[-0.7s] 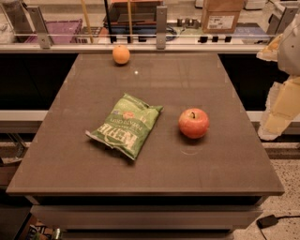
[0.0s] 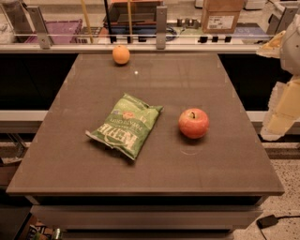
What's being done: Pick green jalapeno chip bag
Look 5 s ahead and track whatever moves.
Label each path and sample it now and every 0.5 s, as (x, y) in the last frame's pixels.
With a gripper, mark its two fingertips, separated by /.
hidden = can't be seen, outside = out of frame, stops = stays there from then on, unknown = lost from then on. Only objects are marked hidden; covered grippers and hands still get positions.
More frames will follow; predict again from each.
robot gripper with beige fingers: (257, 53)/(264, 138) (236, 47)/(260, 138) (215, 41)/(257, 137) (183, 37)/(236, 124) (157, 40)/(216, 118) (151, 46)/(209, 118) (136, 49)/(195, 117) (120, 58)/(180, 117) (107, 69)/(167, 123) (96, 82)/(155, 131) (90, 91)/(148, 137)

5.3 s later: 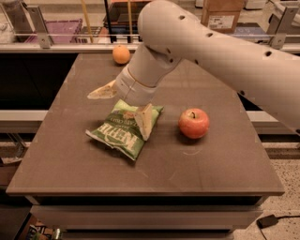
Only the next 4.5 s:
green jalapeno chip bag: (127, 126) (118, 123) (111, 118) (110, 115) (109, 113) (116, 106) (122, 99) (124, 92) (124, 83) (127, 73)
robot gripper with beige fingers: (88, 97)/(146, 140) (96, 108)/(134, 137) (105, 117)/(122, 131) (110, 122)/(116, 126) (109, 120)/(114, 125) (115, 112)/(121, 116) (121, 103)/(127, 107) (124, 93)/(130, 97) (123, 81)/(130, 87) (124, 69)/(130, 75)

